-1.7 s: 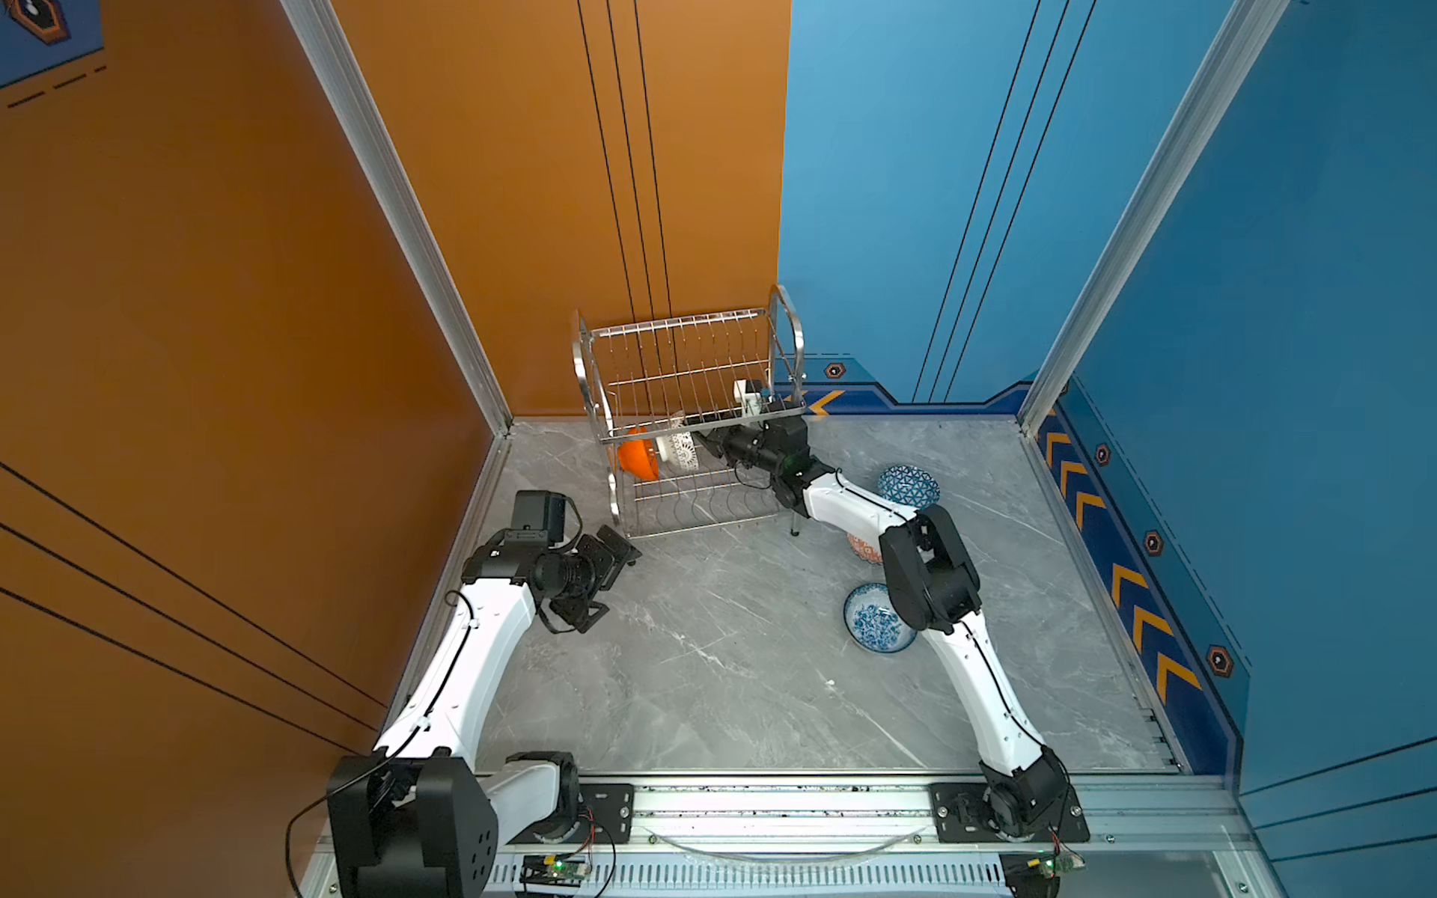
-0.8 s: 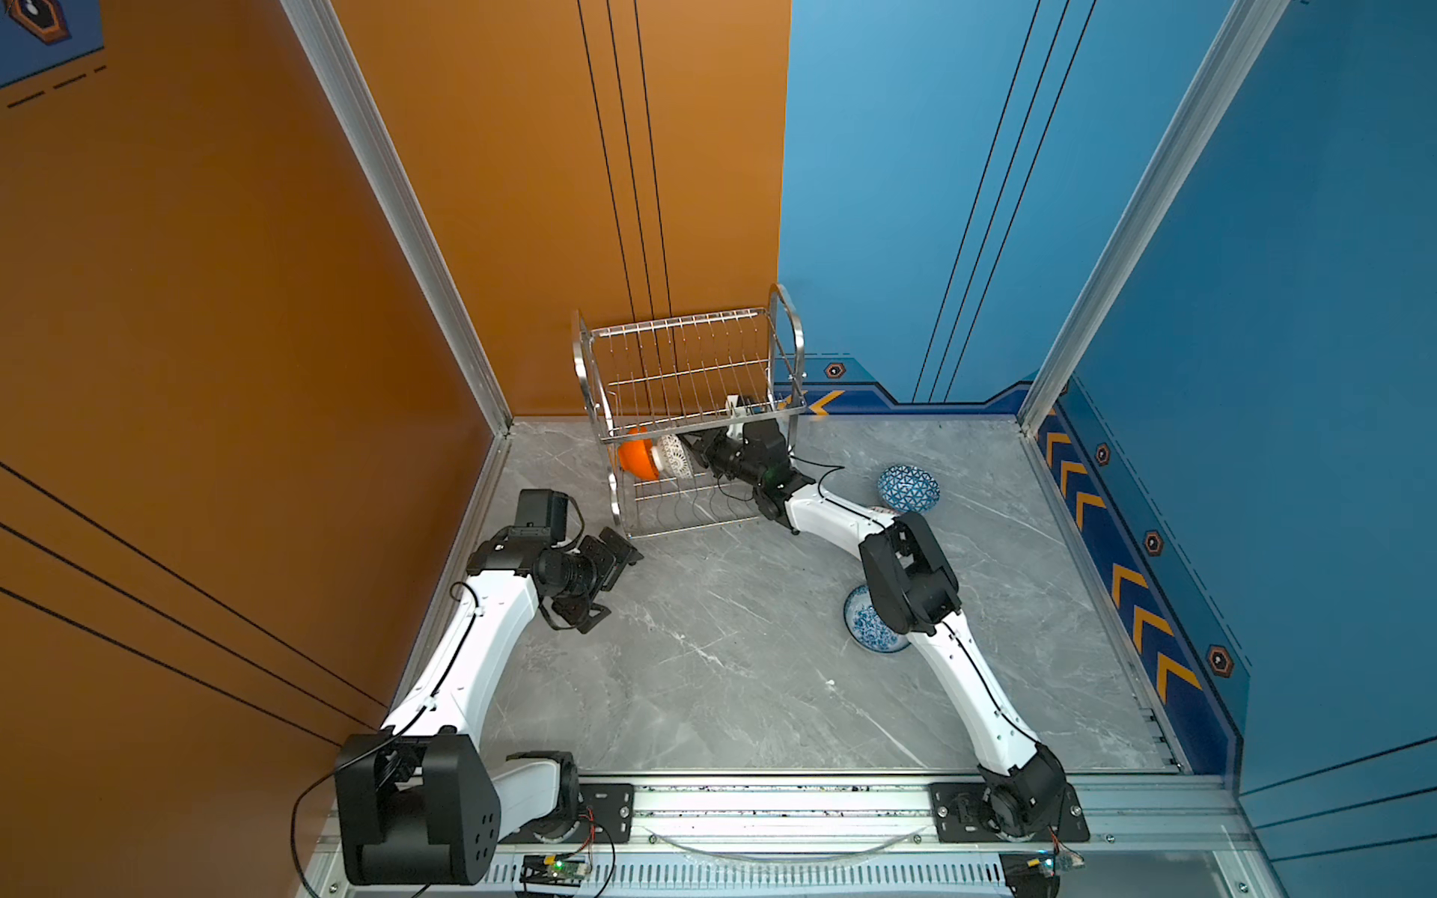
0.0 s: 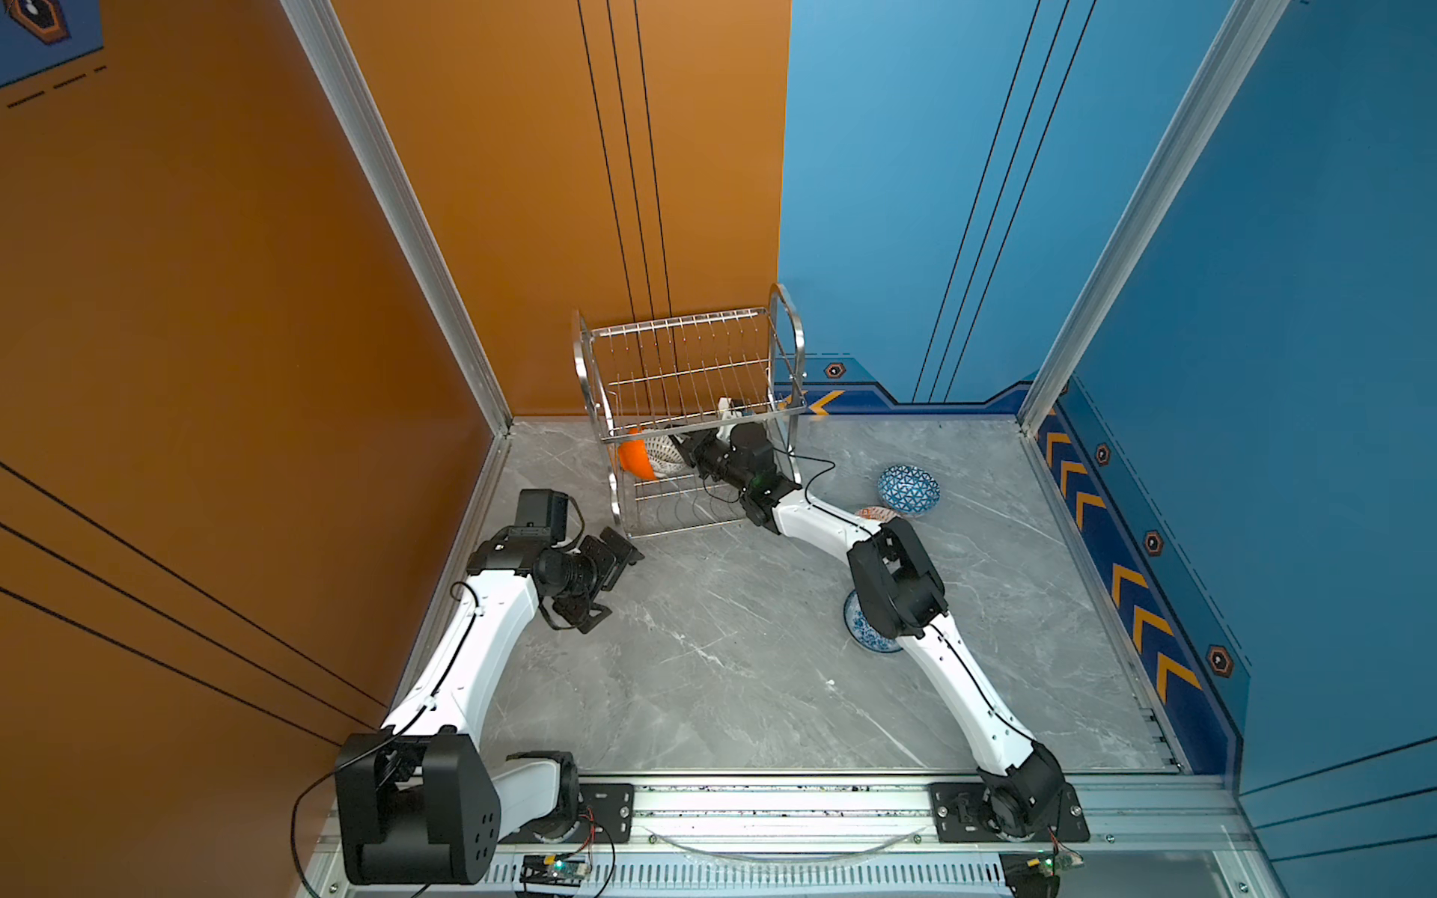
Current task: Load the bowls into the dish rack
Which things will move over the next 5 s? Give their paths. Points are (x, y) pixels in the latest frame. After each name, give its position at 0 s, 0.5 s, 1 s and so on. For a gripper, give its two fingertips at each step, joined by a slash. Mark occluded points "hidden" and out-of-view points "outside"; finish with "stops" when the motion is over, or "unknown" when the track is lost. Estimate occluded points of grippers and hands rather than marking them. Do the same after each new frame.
robot's right gripper: (667, 427)/(667, 428) (672, 444)/(673, 445) (675, 442)/(683, 449) (687, 457)/(700, 468) (673, 454)/(688, 467) (676, 460)/(690, 475) (676, 460)/(684, 470) (676, 473)/(676, 474) (686, 473)/(686, 473) (705, 470)/(705, 471) (710, 459)/(711, 459)

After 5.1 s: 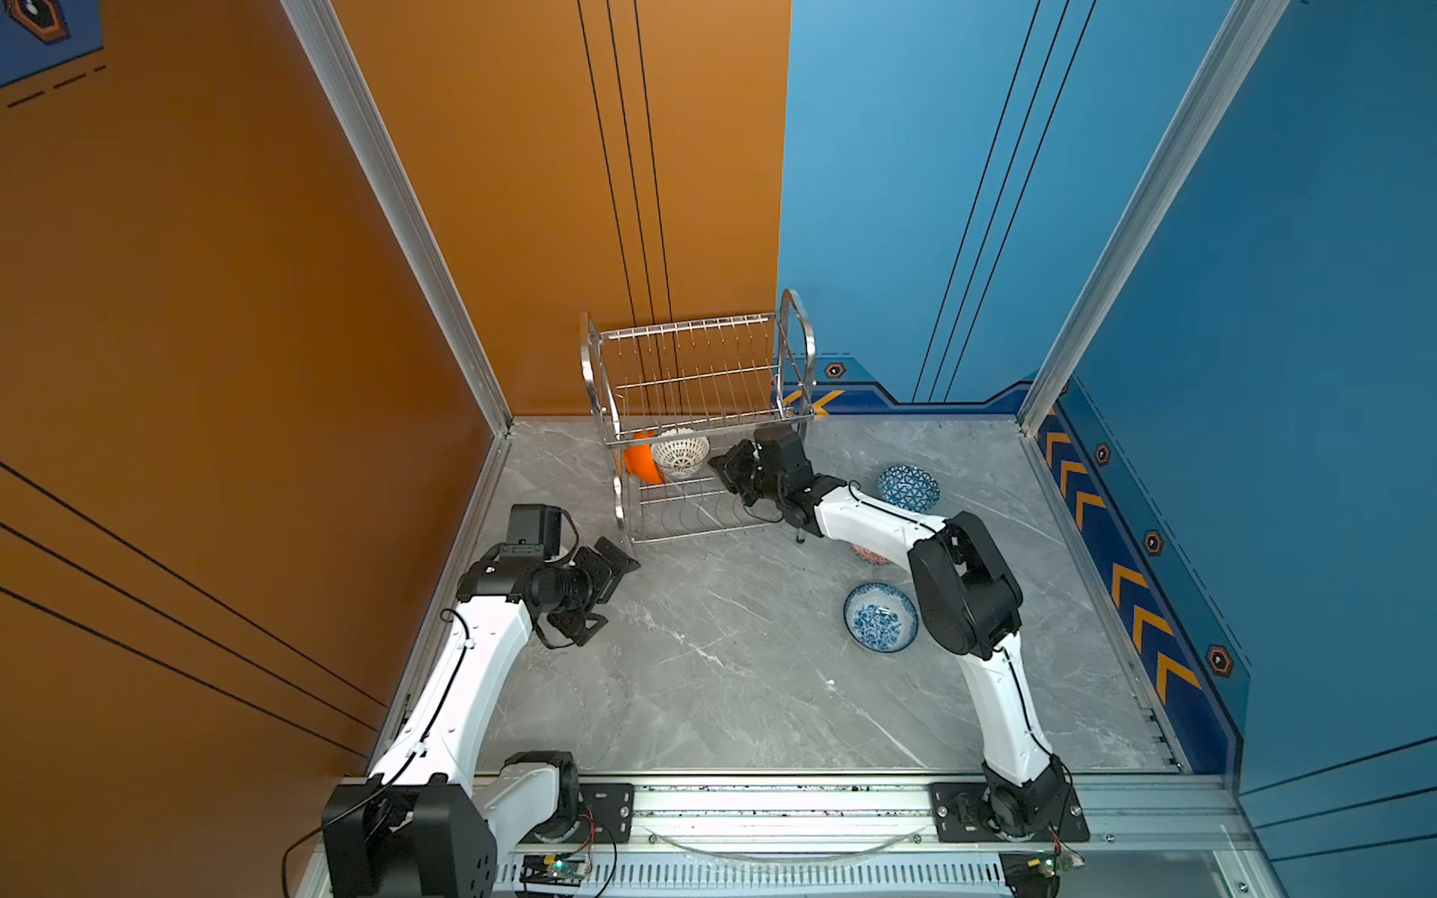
white patterned bowl: (680, 451) (680, 451) (680, 451) (680, 451) (680, 451) (680, 451) (681, 453) (684, 461) (690, 467) (699, 472) (708, 476)
robot's right gripper: (712, 461)/(712, 461) (702, 460)/(704, 462) (685, 466)/(690, 474) (688, 459)/(697, 474) (677, 469)/(689, 484) (683, 465)/(694, 481) (685, 460)/(695, 477) (695, 478)/(700, 486) (698, 483)/(699, 484) (710, 476)/(711, 478) (719, 490)/(720, 492)

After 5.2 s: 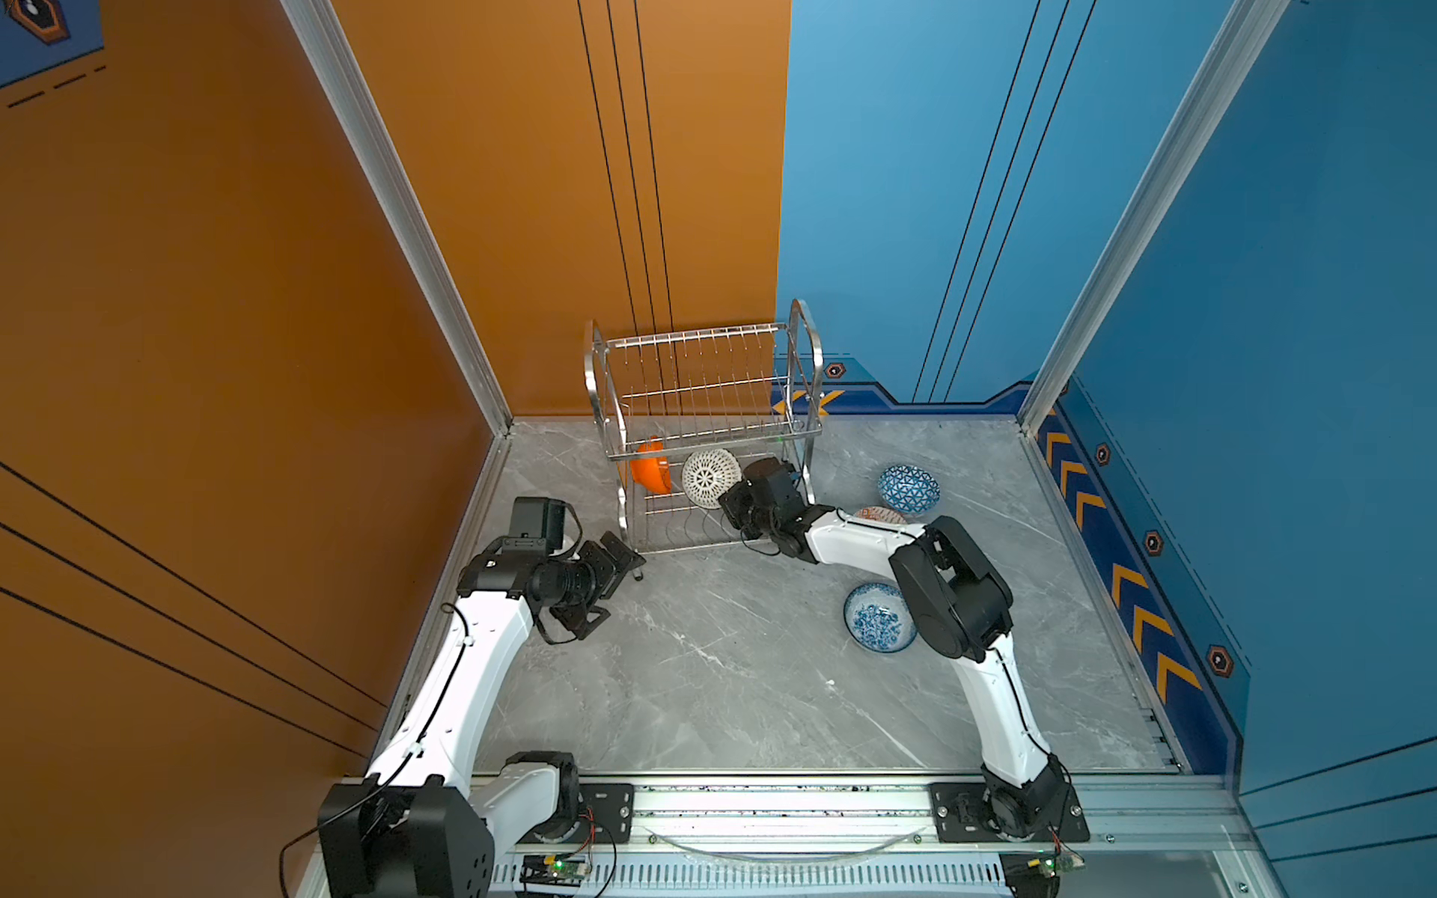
white patterned bowl: (712, 478) (697, 468) (697, 463) (706, 484) (722, 535) (739, 607) (741, 631) (740, 628) hidden hidden hidden
robot's left gripper: (610, 610)/(643, 560) (609, 610)/(643, 560) (611, 612)/(645, 562) (613, 613)/(647, 563) (613, 620)/(648, 572) (628, 652)/(664, 604) (648, 653)/(679, 604) (651, 647)/(681, 598) (644, 640)/(662, 586) (639, 640)/(653, 585) (632, 647)/(644, 590)
robot's right gripper: (720, 498)/(721, 499) (707, 483)/(708, 484) (708, 485)/(710, 487) (714, 506)/(715, 507) (736, 545)/(738, 547) (768, 628)/(771, 629) (769, 637)/(772, 637) (754, 613)/(779, 609) (715, 644)/(752, 620) (714, 668)/(735, 649) (719, 654)/(722, 651)

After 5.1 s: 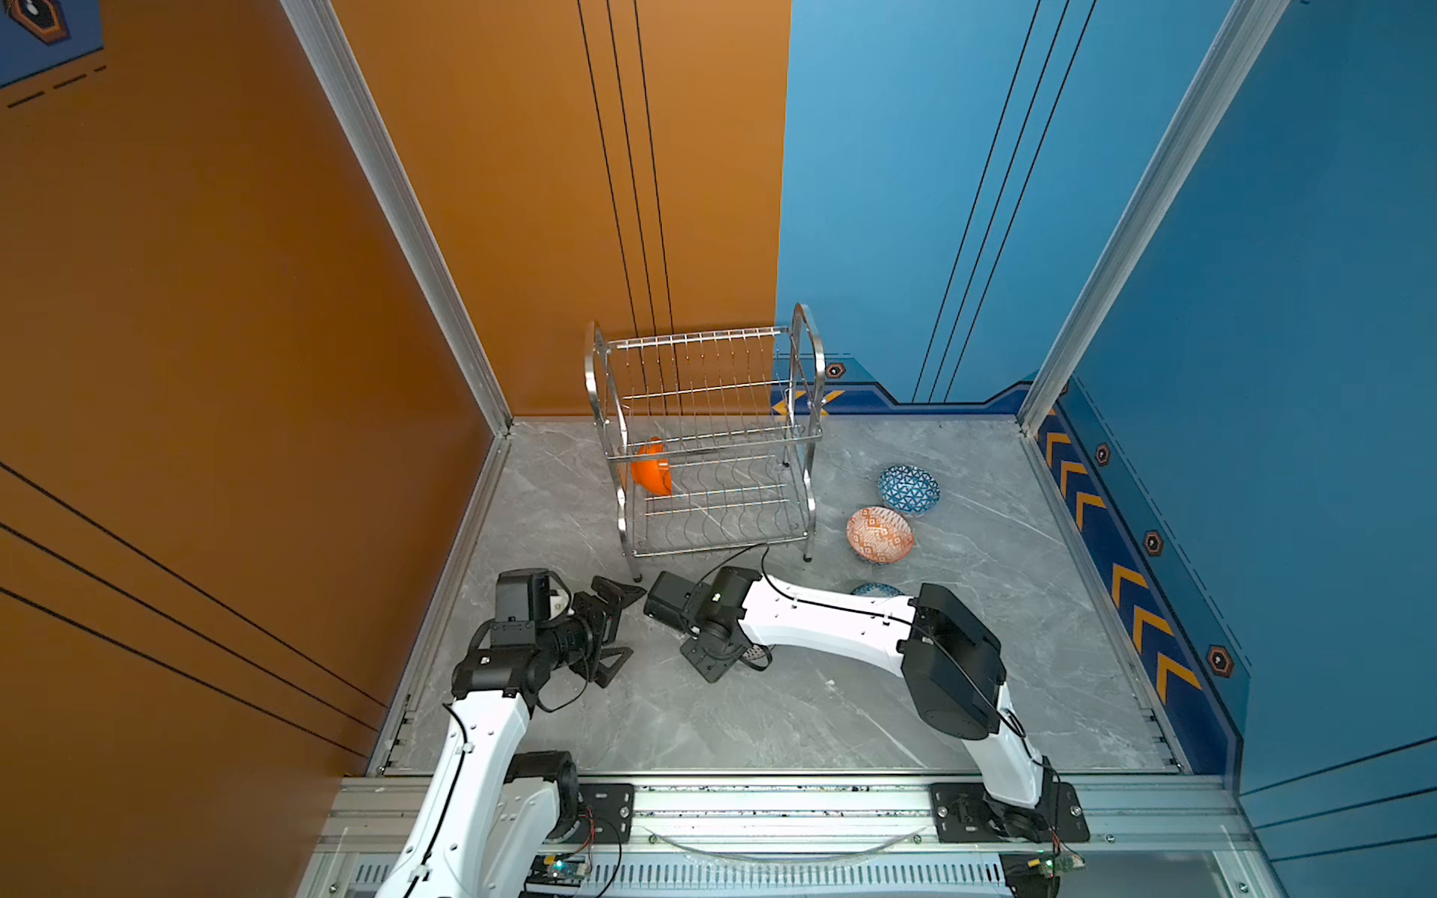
white patterned bowl: hidden (705, 581) (676, 541) (672, 521) (675, 506) (681, 485) (683, 473) (685, 470) (686, 468) (685, 465) (688, 457)
robot's right gripper: (718, 654)/(720, 651) (681, 593)/(684, 592) (668, 526)/(670, 527) (668, 502)/(669, 503) (679, 486)/(680, 488) (685, 465)/(686, 467) (683, 457)/(684, 459) (686, 449)/(687, 450) stops

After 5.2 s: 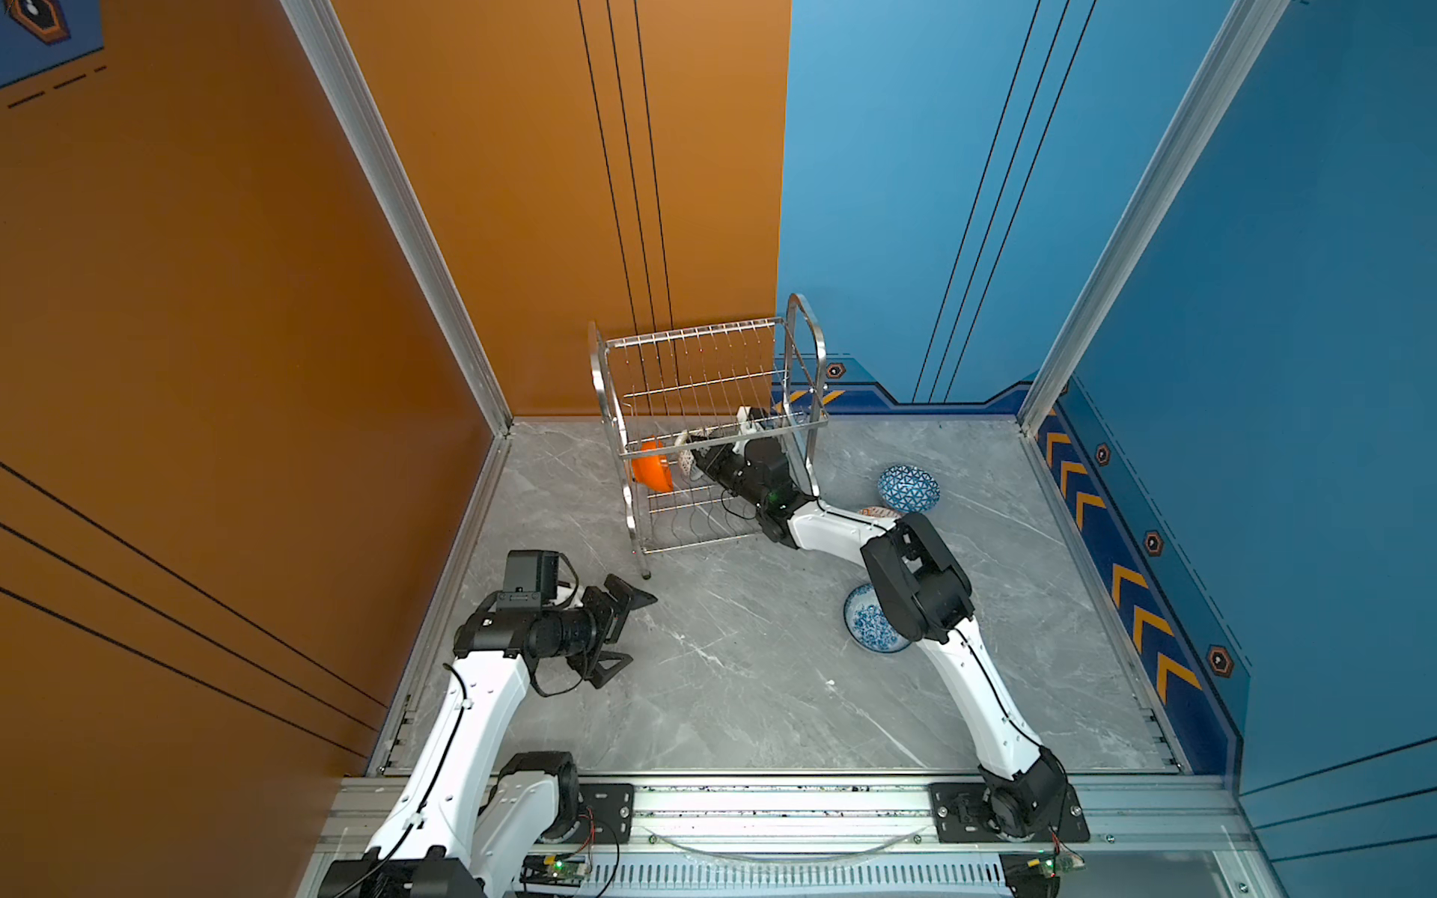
robot's right gripper: (690, 438)/(691, 440) (695, 437)/(697, 438) (695, 438)/(697, 439) (696, 442)/(698, 442) (698, 444)/(701, 446) (700, 448)/(703, 449) (701, 451)/(706, 453) (701, 455)/(708, 456) (700, 458)/(710, 459) (700, 460)/(714, 462) (699, 464)/(722, 468)

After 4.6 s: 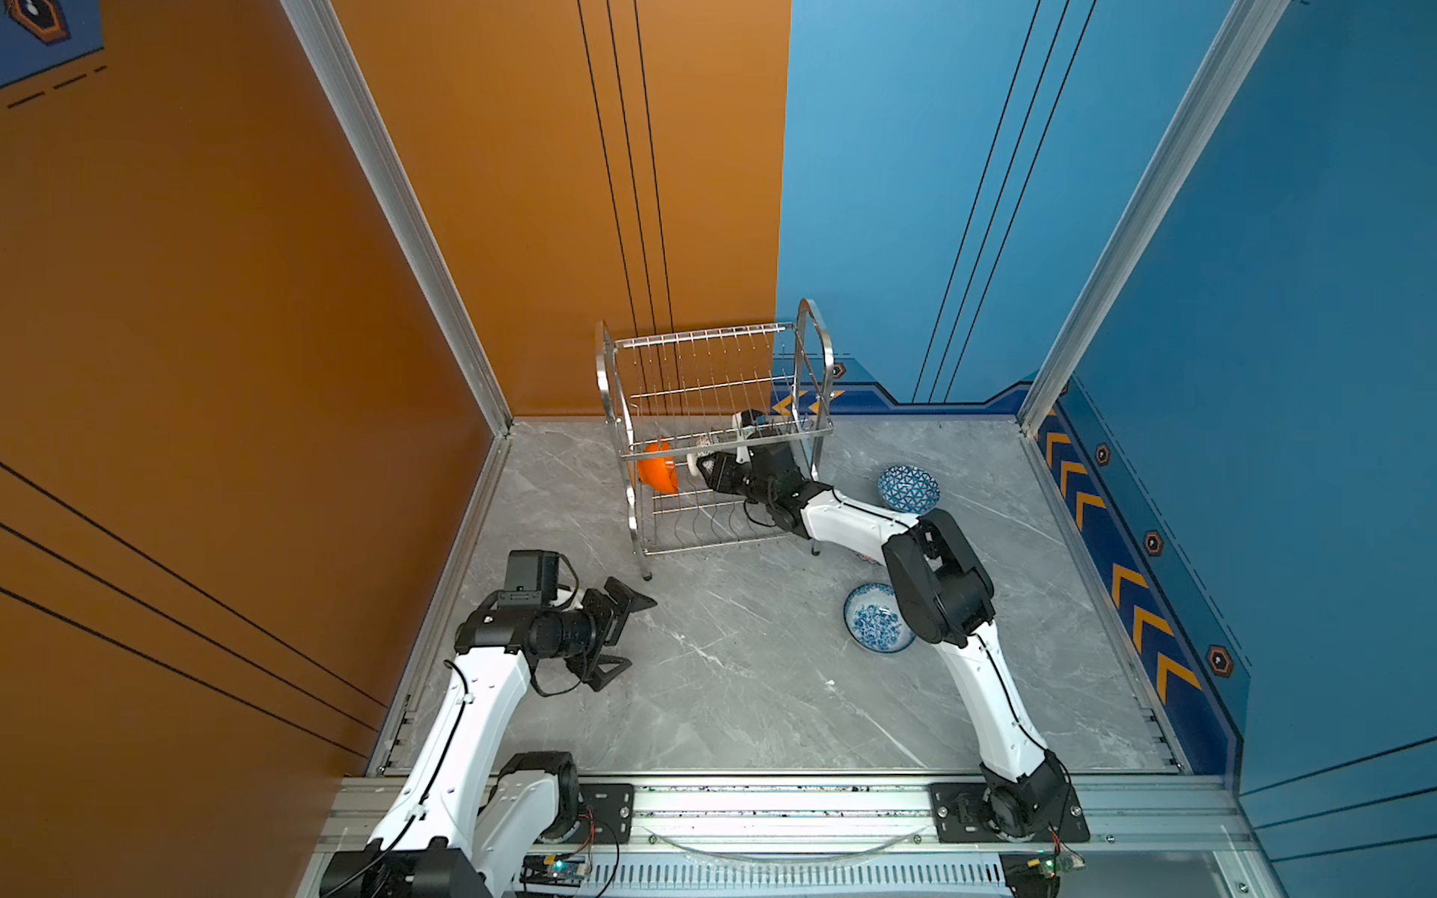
robot's left gripper: (631, 659)/(655, 603) (631, 659)/(655, 603) (631, 658)/(655, 602) (631, 655)/(656, 598) (630, 643)/(656, 587) (634, 638)/(664, 584) (663, 638)/(700, 590) (711, 628)/(752, 587) (749, 625)/(790, 588) (743, 635)/(784, 596) (739, 635)/(779, 595)
robot's right gripper: (699, 461)/(715, 464) (699, 464)/(722, 468) (694, 466)/(727, 472) (698, 470)/(735, 476) (702, 478)/(741, 484) (720, 486)/(760, 492) (762, 498)/(804, 505) (821, 515)/(866, 527) (850, 589)/(895, 600) (845, 622)/(882, 625) (838, 623)/(866, 623)

